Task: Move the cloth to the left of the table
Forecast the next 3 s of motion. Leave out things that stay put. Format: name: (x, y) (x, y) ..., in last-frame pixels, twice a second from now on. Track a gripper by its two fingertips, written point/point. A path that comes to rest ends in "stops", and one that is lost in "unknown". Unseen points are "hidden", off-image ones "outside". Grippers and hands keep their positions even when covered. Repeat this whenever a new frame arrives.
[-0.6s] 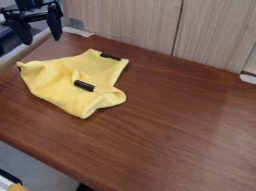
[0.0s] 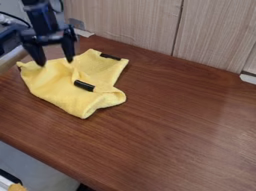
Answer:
yellow cloth: (76, 81) (76, 82) (77, 82) (81, 85) (103, 102) (121, 123) (119, 130)
black robot gripper: (42, 66)/(70, 62) (50, 83)/(77, 80) (54, 89)/(80, 87) (58, 91)/(84, 89) (77, 105)/(104, 107) (93, 123)/(120, 129) (89, 128)/(117, 134)

